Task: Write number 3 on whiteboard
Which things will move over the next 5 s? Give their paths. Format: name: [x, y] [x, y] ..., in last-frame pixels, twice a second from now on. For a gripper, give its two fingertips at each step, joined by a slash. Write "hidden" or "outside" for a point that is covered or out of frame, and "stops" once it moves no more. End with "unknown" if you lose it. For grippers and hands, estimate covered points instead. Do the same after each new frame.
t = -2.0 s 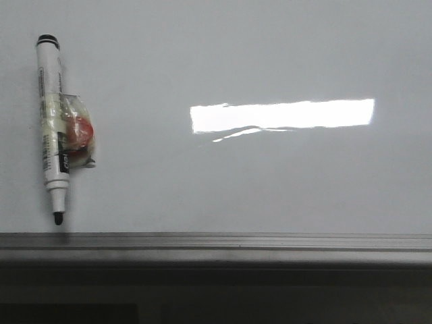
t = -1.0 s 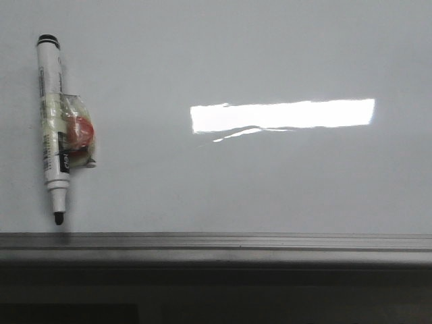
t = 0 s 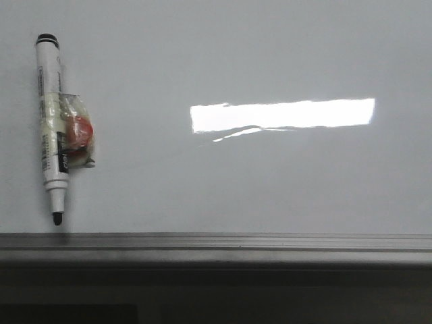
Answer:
marker with taped red magnet: [62, 126] [62, 126] [62, 126] [62, 126] [62, 126] [71, 124] [90, 122] [137, 115] [167, 96] [172, 59] [176, 22]
left gripper: outside outside outside outside [53, 128]/[24, 135] [73, 148]/[47, 152] [99, 170]/[78, 167] [126, 182]/[111, 161] [132, 183]/[119, 147] [105, 169]/[89, 124] [77, 154]/[59, 100]

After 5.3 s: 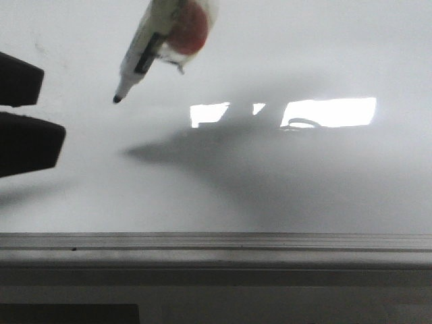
marker with taped red magnet: [179, 0] [221, 8] [250, 28] [226, 92] [179, 95] [128, 87] [97, 74] [62, 90] [59, 109] [69, 124] [70, 120]
left gripper: [61, 146]/[41, 86] [53, 138]/[33, 80] [47, 131]/[26, 76] [47, 132]/[27, 76] [83, 145]/[56, 91] [123, 169]/[89, 122] [120, 158]/[86, 138] [97, 152]/[75, 158] [95, 163]/[76, 174] [107, 167]/[78, 181] [55, 126]/[27, 145]
right gripper: outside outside outside [196, 79]/[228, 80] [148, 64]/[184, 68] [90, 49]/[135, 55] [40, 42]/[142, 36] outside outside outside outside

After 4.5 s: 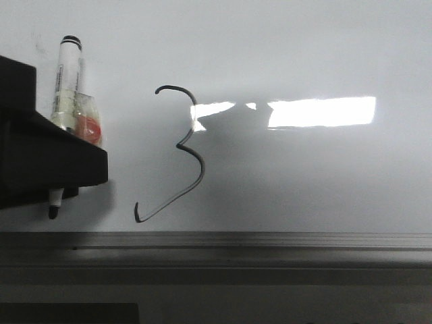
left gripper: [107, 167]/[78, 181] [55, 126]/[27, 145] [9, 112]/[0, 128] outside outside outside outside outside outside outside outside

